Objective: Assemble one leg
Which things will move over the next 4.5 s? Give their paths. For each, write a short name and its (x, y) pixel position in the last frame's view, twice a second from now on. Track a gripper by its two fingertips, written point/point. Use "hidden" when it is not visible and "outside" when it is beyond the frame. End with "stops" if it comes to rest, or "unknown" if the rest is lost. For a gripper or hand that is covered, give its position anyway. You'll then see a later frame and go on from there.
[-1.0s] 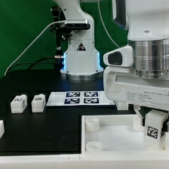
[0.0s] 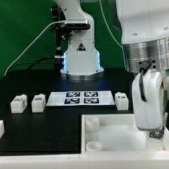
white table leg with tags: (155, 132) (155, 132) (155, 132) (155, 132) (156, 132) (155, 132) (154, 132) (153, 132) (154, 130) (153, 129)
gripper: (161, 127)/(160, 135) (154, 122)/outside (146, 124)/outside (141, 126)/outside (151, 126)/(165, 130) (154, 125)/(159, 132) (157, 124)/(156, 134) (161, 119)/(159, 135) (167, 107)/(167, 121) (167, 107)/(167, 121)

